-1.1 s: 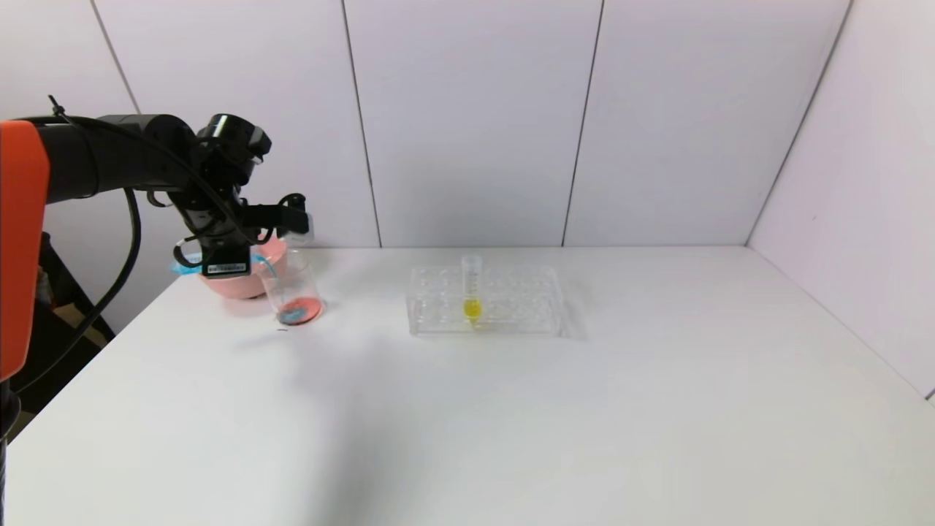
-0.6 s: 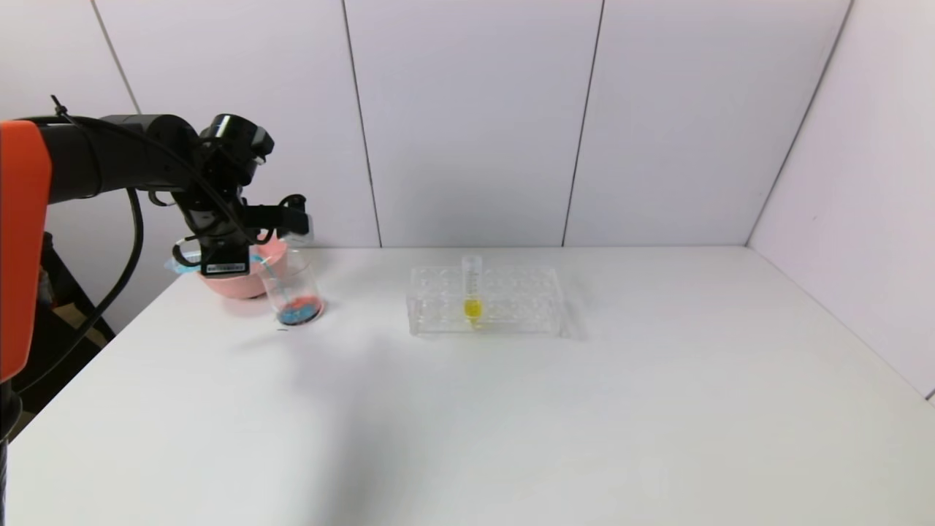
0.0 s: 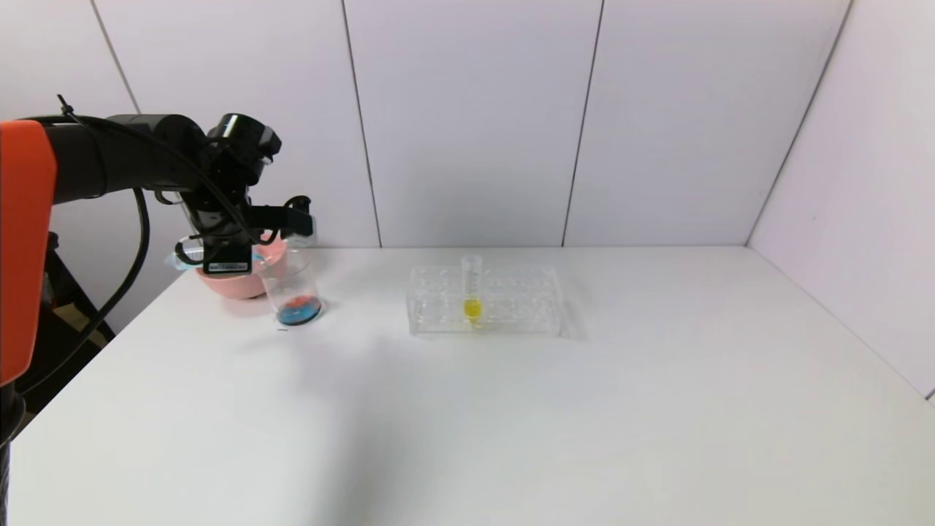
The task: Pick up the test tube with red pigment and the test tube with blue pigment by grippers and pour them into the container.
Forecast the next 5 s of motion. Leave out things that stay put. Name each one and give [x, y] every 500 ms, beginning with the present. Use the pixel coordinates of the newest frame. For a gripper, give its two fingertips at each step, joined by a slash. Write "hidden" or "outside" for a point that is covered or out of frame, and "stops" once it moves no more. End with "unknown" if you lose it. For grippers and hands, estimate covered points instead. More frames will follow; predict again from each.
test tube with blue pigment: [241, 247] [241, 245] [243, 245] [243, 244] [245, 216] [236, 182] [222, 183] [207, 186] [207, 201] [224, 222] [234, 234]
robot's left gripper: [234, 247]/[234, 261] [232, 245]/[232, 259] [231, 244]/[231, 258] [232, 243]/[231, 258] [238, 220]/[241, 234] [231, 189]/[243, 200] [192, 151]/[210, 154] [192, 163]/[209, 163] [198, 203]/[214, 203] [217, 225]/[231, 224] [229, 230]/[244, 229]

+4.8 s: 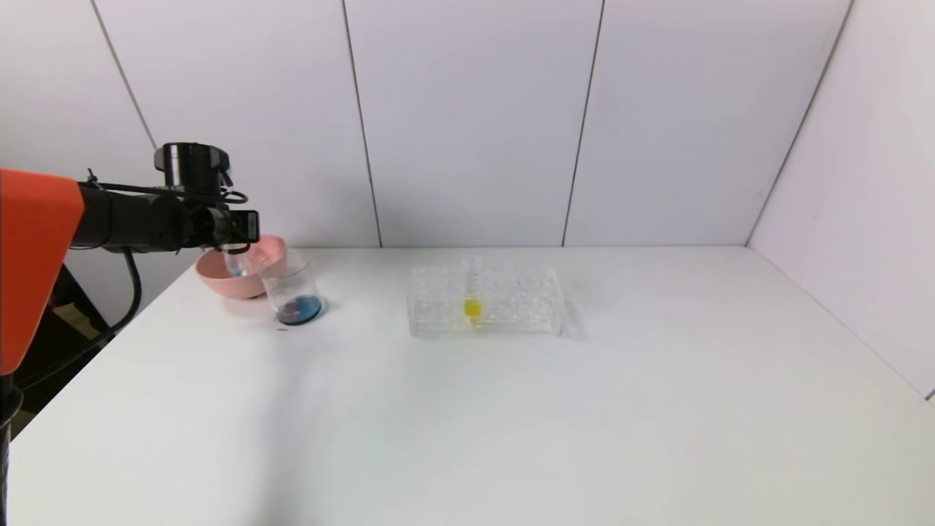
test tube with blue pigment: [231, 228] [236, 247] [235, 263] stops
robot's left gripper: [225, 227]/[239, 227] [224, 228]/[252, 228] [206, 226]/[267, 225] [194, 209]/[259, 208] [168, 158]/[245, 160] [97, 140]/[196, 162] [32, 185]/[147, 217] outside/[41, 357] outside outside outside

